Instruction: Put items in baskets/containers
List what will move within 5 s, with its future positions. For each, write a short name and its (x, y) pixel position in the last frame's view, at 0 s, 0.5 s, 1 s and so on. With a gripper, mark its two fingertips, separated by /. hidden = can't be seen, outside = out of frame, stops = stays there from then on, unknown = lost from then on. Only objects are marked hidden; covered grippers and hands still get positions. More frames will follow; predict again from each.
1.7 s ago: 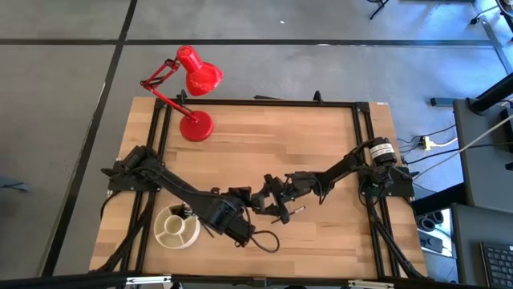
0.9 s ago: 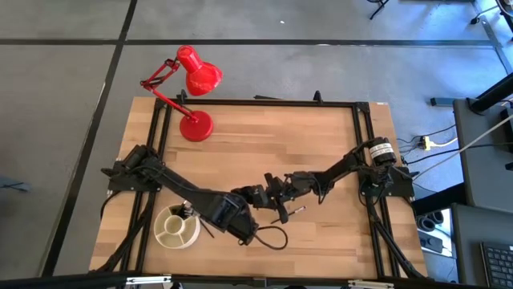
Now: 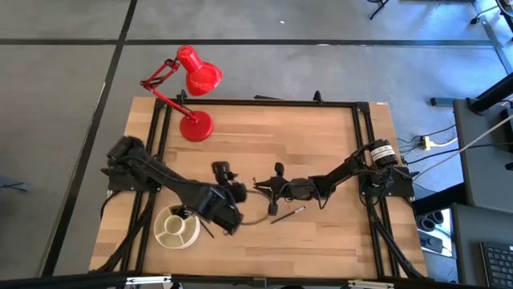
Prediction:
makeup brush with dark handle: (256, 185) (256, 184) (256, 182) (256, 181) (256, 181) (255, 180) (253, 180) (245, 179) hidden hidden hidden
robot's left gripper: (238, 174)/(240, 184) (251, 178)/(253, 187) (251, 169)/(253, 178) (256, 171)/(258, 178) (257, 174)/(257, 175) (258, 175)/(258, 176) (257, 171)/(259, 177) (257, 176)/(257, 176) (248, 174)/(248, 174) (217, 195)/(217, 195) (202, 195)/(202, 195)

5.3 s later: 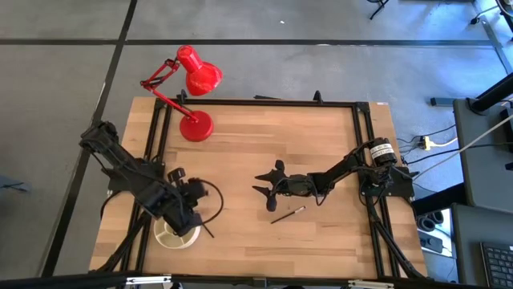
robot's left gripper: (199, 196)/(199, 196) (198, 201)/(200, 204) (206, 185)/(209, 192) (210, 189)/(211, 196) (209, 191)/(209, 195) (211, 173)/(211, 174) (207, 168)/(207, 168) (193, 208)/(193, 208) (192, 223)/(192, 223) (187, 214)/(187, 215) (186, 201)/(191, 208)
robot's right gripper: (252, 187)/(255, 178) (252, 188)/(255, 179) (258, 179)/(261, 170) (263, 177)/(266, 169) (264, 178)/(267, 169) (264, 178)/(267, 169) (268, 180)/(271, 172) (267, 180)/(271, 172) (263, 180)/(266, 171) stops

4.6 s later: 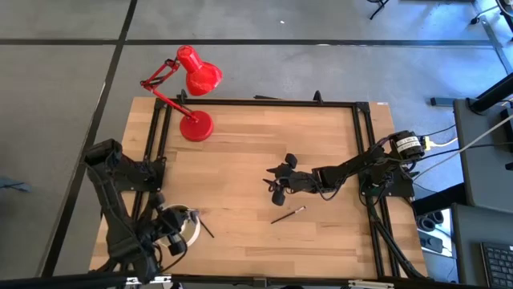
thin black makeup brush: (204, 225) (204, 225) (204, 225) (204, 225) hidden hidden hidden hidden hidden hidden (263, 174)
robot's left gripper: (187, 213)/(188, 214) (189, 197)/(194, 206) (228, 217)/(228, 225) (218, 229)/(215, 235) (216, 237)/(214, 242) (214, 235)/(213, 239) (210, 234)/(208, 236) (225, 216)/(225, 216) (254, 197)/(254, 197) (250, 171)/(250, 172) (260, 161)/(260, 168)
robot's right gripper: (263, 180)/(267, 171) (263, 183)/(266, 175) (264, 183)/(267, 174) (267, 183)/(270, 175) (267, 183)/(270, 175) (267, 183)/(270, 174) (267, 183)/(270, 174) (266, 183)/(269, 174) (267, 183)/(270, 174) (270, 180)/(274, 172) (281, 172)/(285, 164)

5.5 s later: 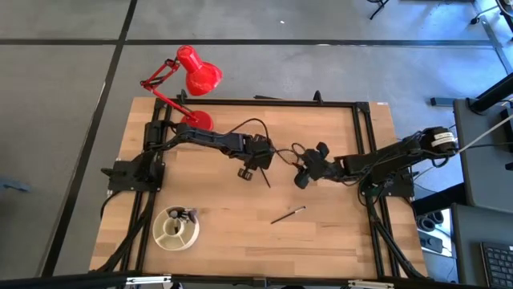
thin black makeup brush: (263, 173) (256, 176) (249, 181) (249, 182) (248, 182) hidden (244, 207) (256, 205) (261, 205) (259, 192) (267, 175)
robot's left gripper: (261, 158)/(259, 162) (254, 159)/(251, 163) (243, 161)/(242, 164) (235, 172)/(232, 176) (234, 172)/(234, 172) (224, 175)/(224, 175) (229, 187)/(229, 187) (249, 186)/(249, 186) (251, 185)/(251, 185) (252, 183)/(252, 184) (251, 172)/(252, 178)
robot's right gripper: (292, 164)/(297, 157) (293, 164)/(298, 157) (293, 166)/(298, 159) (293, 167)/(297, 160) (293, 167)/(297, 160) (293, 167)/(297, 160) (278, 179)/(278, 171) (261, 210)/(258, 204) (256, 211)/(254, 208) (254, 195)/(254, 195) (262, 175)/(263, 174)

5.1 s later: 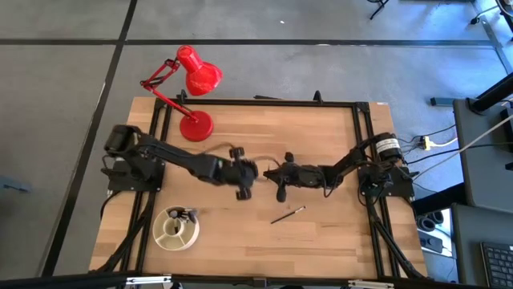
robot's left gripper: (253, 169)/(254, 176) (262, 164)/(263, 170) (266, 165)/(267, 173) (268, 163)/(269, 169) (273, 169)/(273, 172) (268, 172)/(268, 173) (236, 177)/(236, 177) (208, 198)/(208, 199) (195, 211)/(195, 212) (187, 205)/(187, 206) (189, 202)/(191, 207)
robot's right gripper: (263, 175)/(264, 174) (263, 176)/(264, 175) (263, 176)/(263, 175) (263, 176)/(263, 175) (263, 177)/(263, 175) (263, 179)/(263, 177) (261, 187)/(262, 179) stops

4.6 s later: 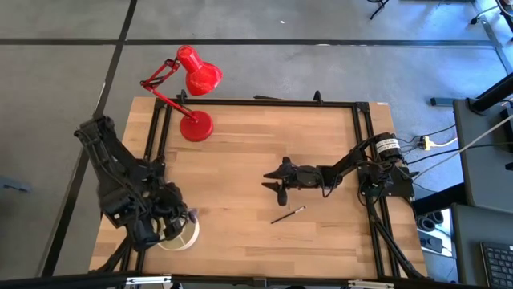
makeup brush with silver ferrule: (289, 214) (289, 214) (289, 214) (289, 214) (289, 214) (288, 214) (286, 214) (278, 212) (276, 203) (276, 194) (290, 184)
robot's left gripper: (187, 206)/(187, 207) (193, 195)/(196, 201) (251, 191)/(253, 197) (293, 203)/(294, 209) (287, 201)/(288, 207) (286, 206)/(287, 212) (286, 206)/(286, 212) (282, 211)/(282, 216) (282, 205)/(282, 206) (283, 192)/(283, 193) (290, 178)/(290, 179)
robot's right gripper: (262, 184)/(263, 177) (262, 182)/(264, 175) (284, 180)/(285, 172) (311, 207)/(310, 199) (307, 208)/(305, 199) (305, 210)/(304, 207) (297, 212)/(297, 212) (291, 207)/(291, 206) (284, 202)/(284, 199) (290, 175)/(294, 166) (290, 195)/(288, 184)

